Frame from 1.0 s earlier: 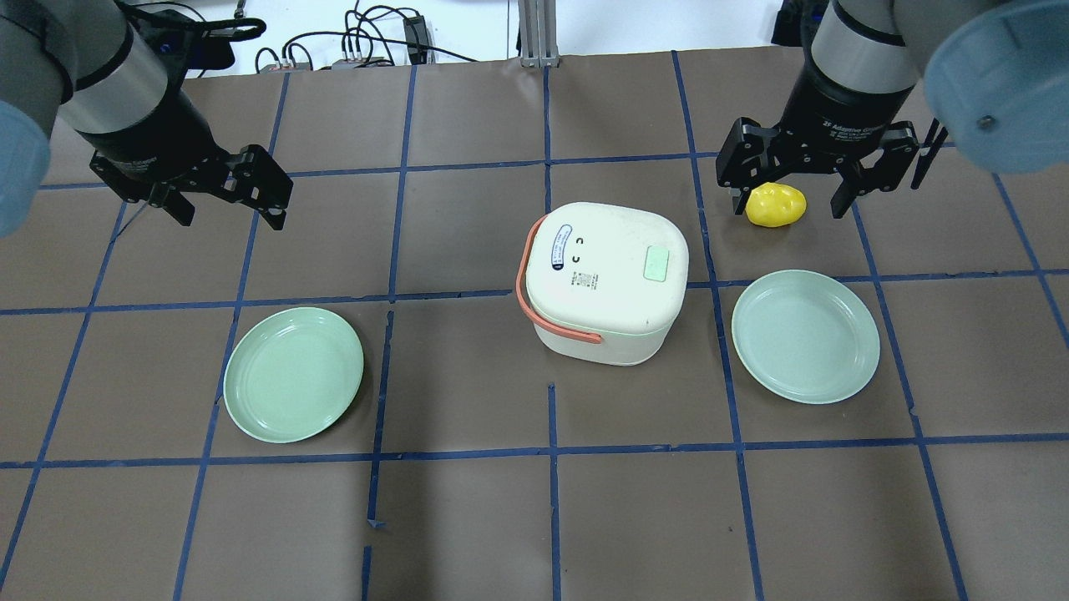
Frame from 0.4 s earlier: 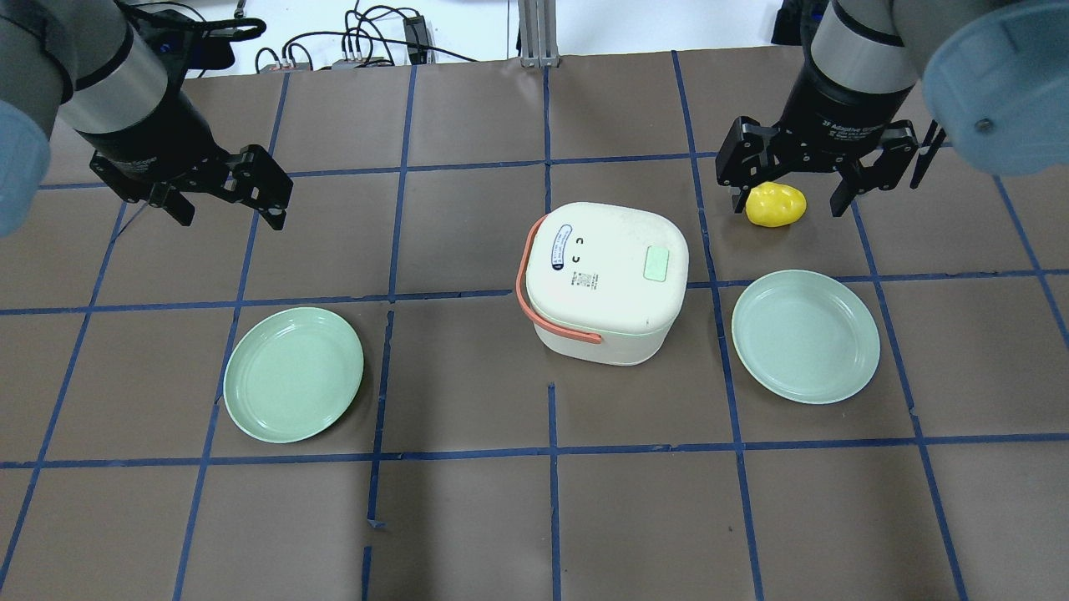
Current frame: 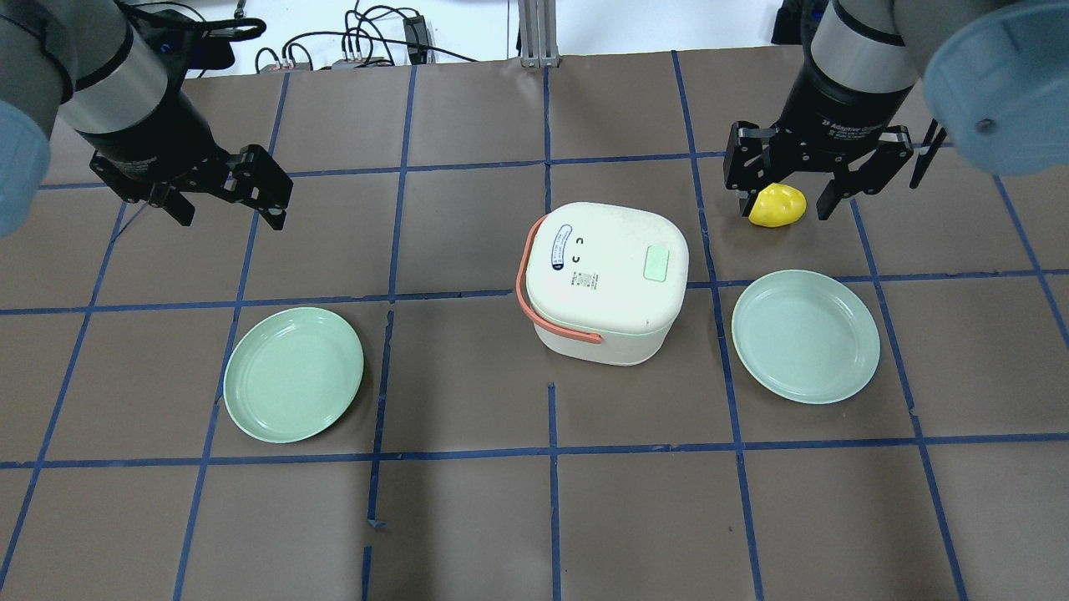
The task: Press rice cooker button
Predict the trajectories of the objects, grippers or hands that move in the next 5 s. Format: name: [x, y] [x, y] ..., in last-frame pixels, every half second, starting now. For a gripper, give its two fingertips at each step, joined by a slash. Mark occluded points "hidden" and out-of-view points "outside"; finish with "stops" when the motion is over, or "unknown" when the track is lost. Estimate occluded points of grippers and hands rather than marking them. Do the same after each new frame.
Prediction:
robot's right gripper: [745, 207]/[821, 211] [762, 204]/[771, 205] [735, 202]/[736, 202] [680, 213]/[681, 214] [664, 234]/[665, 234] [660, 250]/[660, 250] stops

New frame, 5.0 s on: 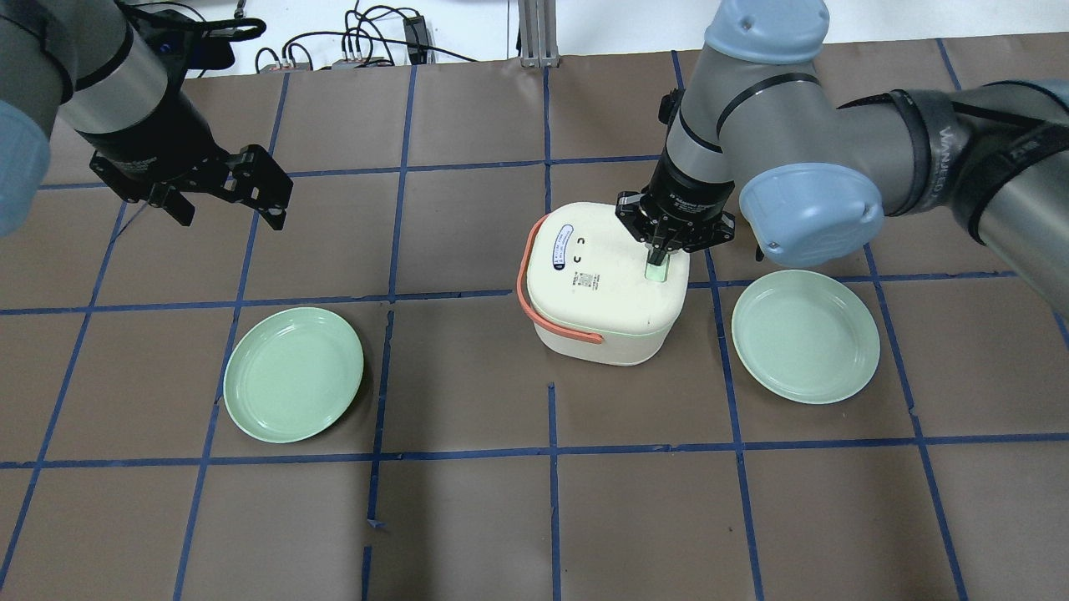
robot's right gripper: [656, 257]/[657, 257] [656, 254]/[656, 254] [658, 229]/[659, 229] [692, 194]/[696, 194] [761, 168]/[774, 168] [763, 158]/[826, 155] [748, 157]/[841, 155] stops

